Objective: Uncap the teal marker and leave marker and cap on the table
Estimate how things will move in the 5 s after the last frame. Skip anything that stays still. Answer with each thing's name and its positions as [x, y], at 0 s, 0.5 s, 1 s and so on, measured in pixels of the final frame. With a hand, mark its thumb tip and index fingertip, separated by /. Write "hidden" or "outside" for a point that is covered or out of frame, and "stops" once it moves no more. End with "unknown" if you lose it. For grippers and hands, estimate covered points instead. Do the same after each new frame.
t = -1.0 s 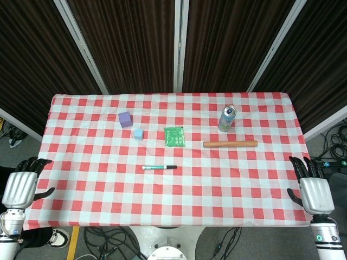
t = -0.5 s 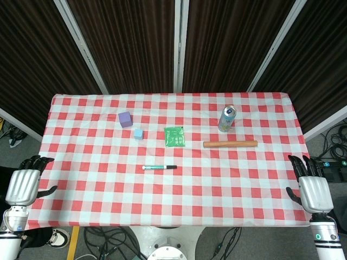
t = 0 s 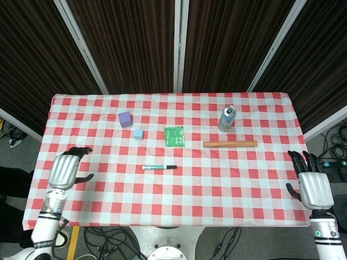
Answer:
teal marker: [157, 167] [157, 167] [157, 167] [157, 168] [157, 168] [159, 168] [172, 165] [177, 156] [179, 155] stops
black marker cap: [171, 167] [171, 167] [171, 167] [171, 167] [171, 167] [174, 167] [188, 164] [194, 155] [196, 154] stops
left robot hand: [93, 175]/[92, 150] [147, 174]/[149, 158] [151, 173]/[152, 163] [151, 171]/[152, 165] [150, 171]/[150, 165] [152, 171]/[153, 165] [164, 168]/[165, 161] [169, 159]/[169, 153] [171, 158]/[171, 152] stops
right robot hand: [287, 184]/[288, 151] [287, 181]/[287, 148] [288, 182]/[288, 149] [287, 184]/[288, 152] [287, 184]/[287, 153] [288, 185]/[288, 153] [275, 177]/[272, 152] [224, 162]/[219, 146] [204, 159]/[197, 147] [198, 159]/[193, 150] [196, 159]/[192, 152]

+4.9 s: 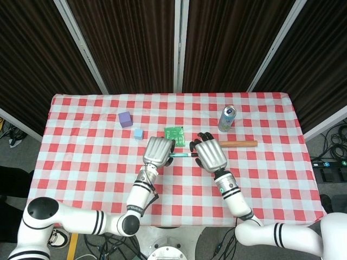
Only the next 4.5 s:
teal marker: [180, 155] [180, 155] [179, 155] [176, 154] [165, 158] [160, 162] [158, 163] [155, 165] stops
black marker cap: [197, 155] [197, 155] [196, 155] hidden hidden hidden [216, 175] stops
left robot hand: [172, 158]/[172, 152] [172, 158]/[172, 152] [171, 158]/[171, 152] [168, 158]/[168, 151] [155, 161]/[155, 154] [152, 166]/[152, 160] [150, 166]/[150, 160] [146, 167]/[146, 155] [119, 163]/[118, 145] [70, 177]/[64, 158]
right robot hand: [196, 159]/[192, 151] [195, 158]/[192, 154] [194, 157]/[191, 154] [196, 156]/[193, 152] [208, 160]/[206, 157] [211, 167]/[209, 165] [216, 171]/[209, 155] [232, 169]/[228, 145] [271, 177]/[274, 149] [292, 201]/[299, 171]

